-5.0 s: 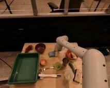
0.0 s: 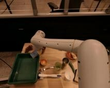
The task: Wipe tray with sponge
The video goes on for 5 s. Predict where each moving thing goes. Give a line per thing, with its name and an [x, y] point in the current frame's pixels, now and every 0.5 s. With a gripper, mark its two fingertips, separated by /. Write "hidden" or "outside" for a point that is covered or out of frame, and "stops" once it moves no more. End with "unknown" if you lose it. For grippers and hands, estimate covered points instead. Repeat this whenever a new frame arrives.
blue sponge: [34, 54] [34, 54] [33, 55] [33, 55] [32, 55] [32, 55] [31, 56] [31, 56] [30, 56] [30, 56] [29, 56]
robot's right gripper: [37, 52]/[36, 51] [35, 53]/[35, 52] [35, 54]/[34, 53] [34, 53]/[33, 53] [33, 54]/[32, 54] [32, 54]/[31, 54] [31, 54]/[31, 54] [31, 54]/[30, 54] [31, 54]/[30, 53] stops

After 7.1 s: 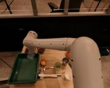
blue sponge: [31, 56] [30, 56] [28, 60] [27, 64] [28, 64] [27, 64] [25, 67] [30, 67] [31, 64] [28, 63] [29, 63]
robot's right gripper: [32, 52]/[31, 51] [31, 53]/[30, 52] [28, 57]/[27, 57] [27, 61]/[27, 61] [29, 61]/[28, 61] [26, 61]/[25, 60] [24, 65]/[24, 65] [31, 64]/[30, 63] [30, 61]/[30, 61] [23, 62]/[23, 62] [27, 66]/[26, 66]

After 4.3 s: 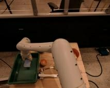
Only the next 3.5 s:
blue sponge: [27, 63] [29, 63] [30, 63] [29, 64] [26, 65] [26, 65] [27, 63] [28, 62]
robot's right gripper: [25, 61]/[25, 61] [24, 65]/[23, 65] [29, 64]/[28, 64] [29, 60]/[28, 60] [23, 64]/[22, 64] [28, 64]/[28, 64] [29, 61]/[29, 61] [27, 60]/[27, 60]

